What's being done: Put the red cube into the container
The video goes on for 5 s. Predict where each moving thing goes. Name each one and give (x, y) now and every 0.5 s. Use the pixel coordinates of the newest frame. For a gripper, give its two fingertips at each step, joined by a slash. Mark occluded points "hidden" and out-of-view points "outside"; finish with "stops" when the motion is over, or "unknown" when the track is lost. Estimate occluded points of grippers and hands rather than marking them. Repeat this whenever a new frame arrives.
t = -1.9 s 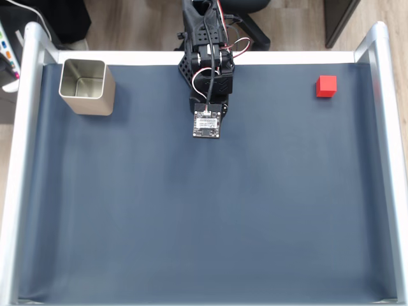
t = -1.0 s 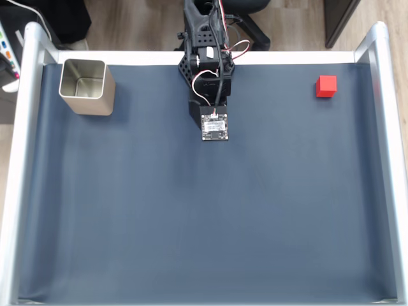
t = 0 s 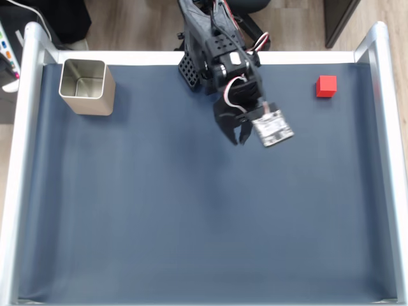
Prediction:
red cube: (326, 86) (326, 86) (326, 86) (326, 86) (326, 86) (326, 86) (326, 88) (327, 94) (320, 120) (224, 167) (132, 124)
gripper: (238, 141)/(238, 141) (283, 111)/(284, 109) (313, 94)/(318, 79) (324, 91)/(326, 73) (321, 88)/(323, 70) (325, 92)/(327, 75) (326, 94)/(327, 83) (326, 96)/(328, 85) (307, 127)/(315, 118) (211, 165)/(225, 164) (119, 124)/(130, 131)

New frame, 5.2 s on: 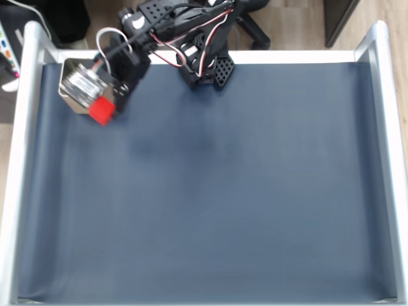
red cube: (101, 110) (81, 83) (77, 72) (75, 69) (79, 75) (85, 79) (87, 85) (96, 97) stops
gripper: (99, 107)/(109, 116) (74, 76)/(81, 88) (72, 59)/(77, 71) (71, 64)/(74, 76) (81, 73)/(84, 84) (83, 74)/(86, 85) (79, 74)/(82, 89) (77, 74)/(79, 87) (64, 94)/(65, 94) (144, 148)/(144, 148) (196, 153)/(196, 153)

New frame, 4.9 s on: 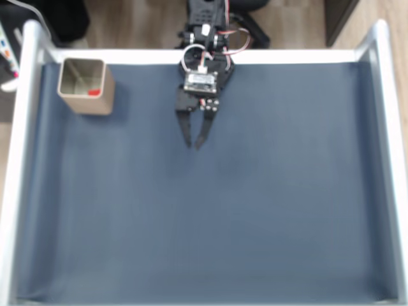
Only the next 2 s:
gripper: (194, 153)/(194, 153) (207, 149)/(207, 149) (205, 137)/(205, 137) (206, 128)/(206, 128) (206, 128)/(206, 128)

